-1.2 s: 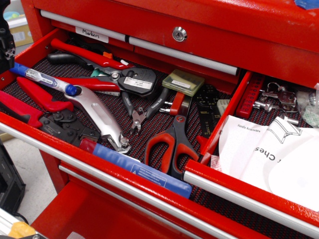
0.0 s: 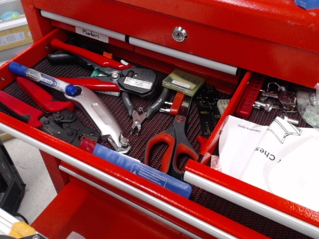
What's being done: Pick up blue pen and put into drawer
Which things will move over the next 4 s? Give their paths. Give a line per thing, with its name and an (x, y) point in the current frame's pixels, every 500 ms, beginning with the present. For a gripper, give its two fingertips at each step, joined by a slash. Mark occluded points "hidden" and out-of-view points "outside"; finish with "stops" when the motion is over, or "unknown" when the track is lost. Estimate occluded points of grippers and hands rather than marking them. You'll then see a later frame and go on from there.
blue marker pen: (43, 79) (43, 79) (43, 79) (46, 78) (48, 77) (63, 56) (140, 29) (231, 51) (245, 122)
black robot gripper: outside (11, 64)/(28, 44) (27, 76)/(53, 55) (41, 87)/(60, 70) (51, 90)/(63, 78) (61, 71)/(70, 64) (148, 48)/(157, 42) outside outside

